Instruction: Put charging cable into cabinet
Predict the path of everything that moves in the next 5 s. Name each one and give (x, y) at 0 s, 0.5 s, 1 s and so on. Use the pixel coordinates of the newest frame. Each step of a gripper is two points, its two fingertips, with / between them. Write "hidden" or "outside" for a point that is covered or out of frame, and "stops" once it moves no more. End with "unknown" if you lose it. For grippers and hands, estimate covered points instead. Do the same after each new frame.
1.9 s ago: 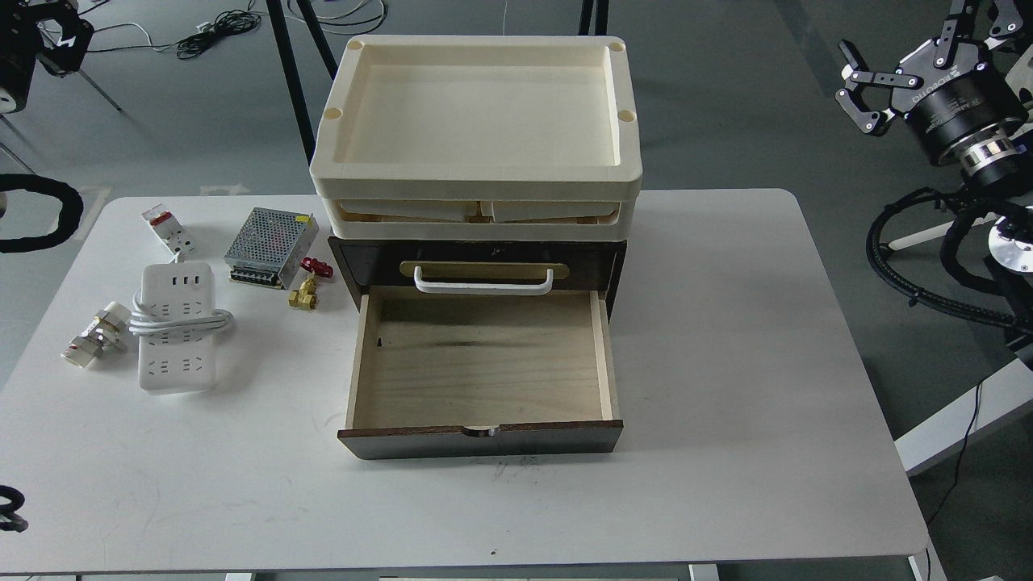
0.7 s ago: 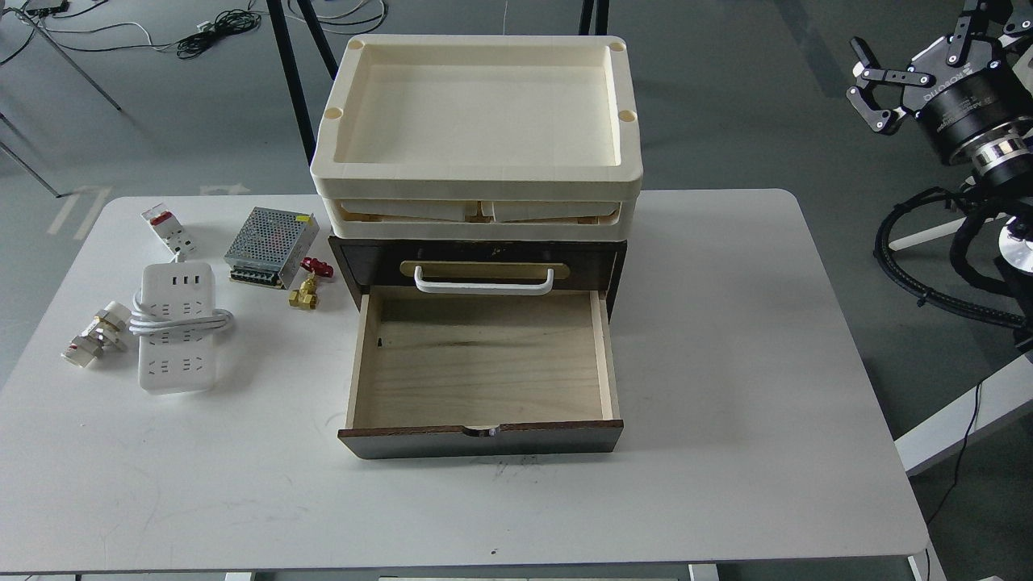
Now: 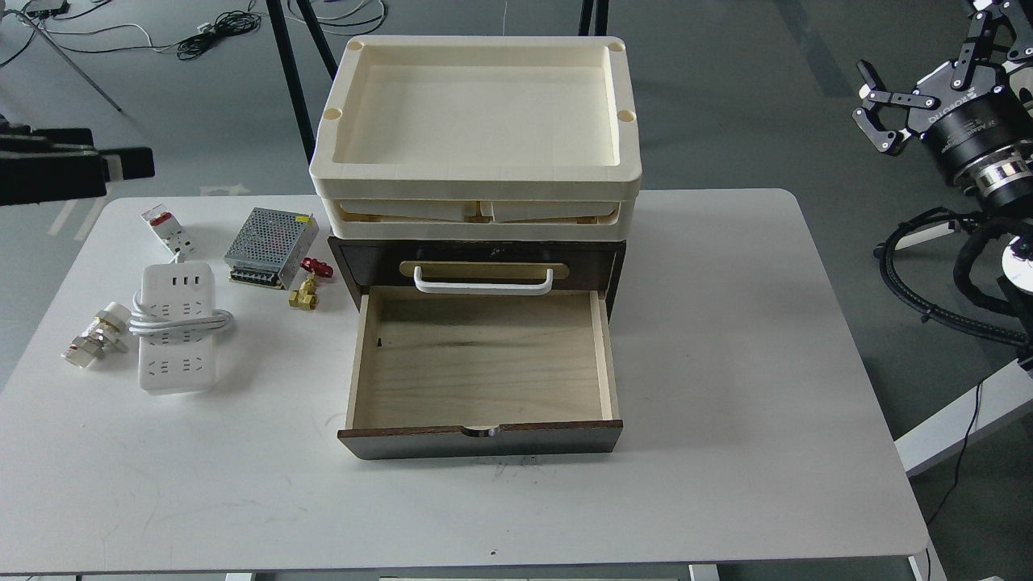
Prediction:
robot's left gripper: (144, 174)/(85, 155) (148, 314)/(99, 263) (195, 314)/(149, 274) (213, 328)/(170, 294) (216, 327)/(178, 298) (206, 328)/(174, 303) (203, 328)/(176, 306) (208, 321)/(184, 301) (204, 324)/(182, 304) (204, 330)/(182, 310) (198, 328)/(186, 317)
robot's right gripper: outside/(867, 59) (952, 1)/(865, 68) (956, 4)/(870, 71) (958, 9)/(873, 76) (967, 7)/(880, 74) (967, 13)/(881, 79) (967, 17)/(881, 83) stops

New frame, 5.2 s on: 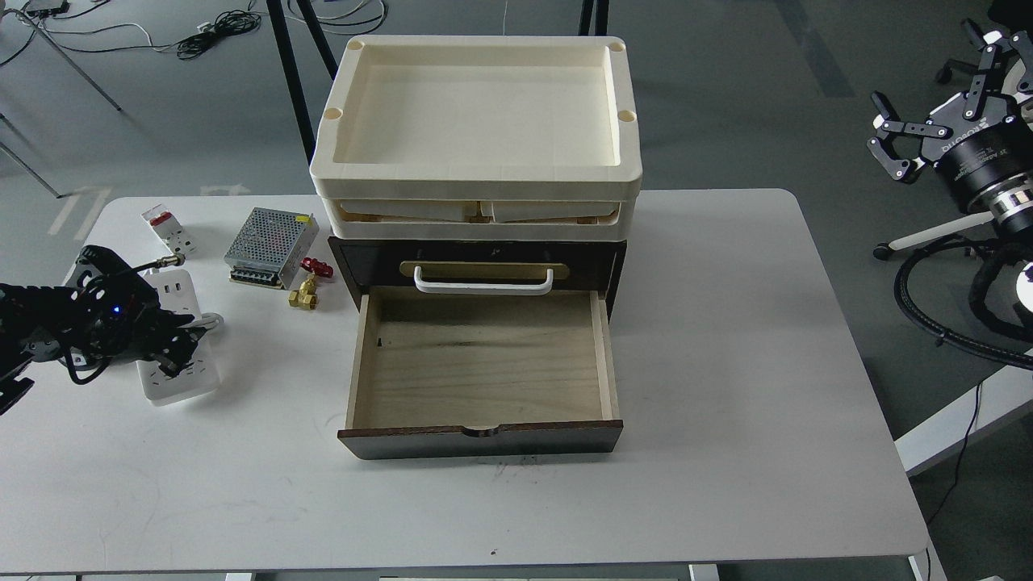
white power strip with wrapped cable: (171, 334) (173, 331) (159, 307) (120, 299) (206, 367) (323, 365) (419, 341) (456, 359) (447, 352) (441, 361) (448, 361)
robot's left gripper: (194, 324)/(189, 319) (199, 312)/(197, 310) (172, 281)/(171, 279) (119, 265)/(117, 263) (210, 324)/(208, 321) (366, 336)/(365, 336) (406, 274)/(405, 275) (444, 303)/(442, 303) (439, 299)/(437, 300) (432, 315)/(430, 316) (430, 311)/(418, 318)
robot's right gripper: (965, 26)/(881, 91) (968, 31)/(884, 95) (975, 29)/(888, 92) (981, 24)/(893, 87) (990, 20)/(900, 84) (985, 37)/(898, 99) (986, 38)/(898, 100) (987, 44)/(900, 105) stops

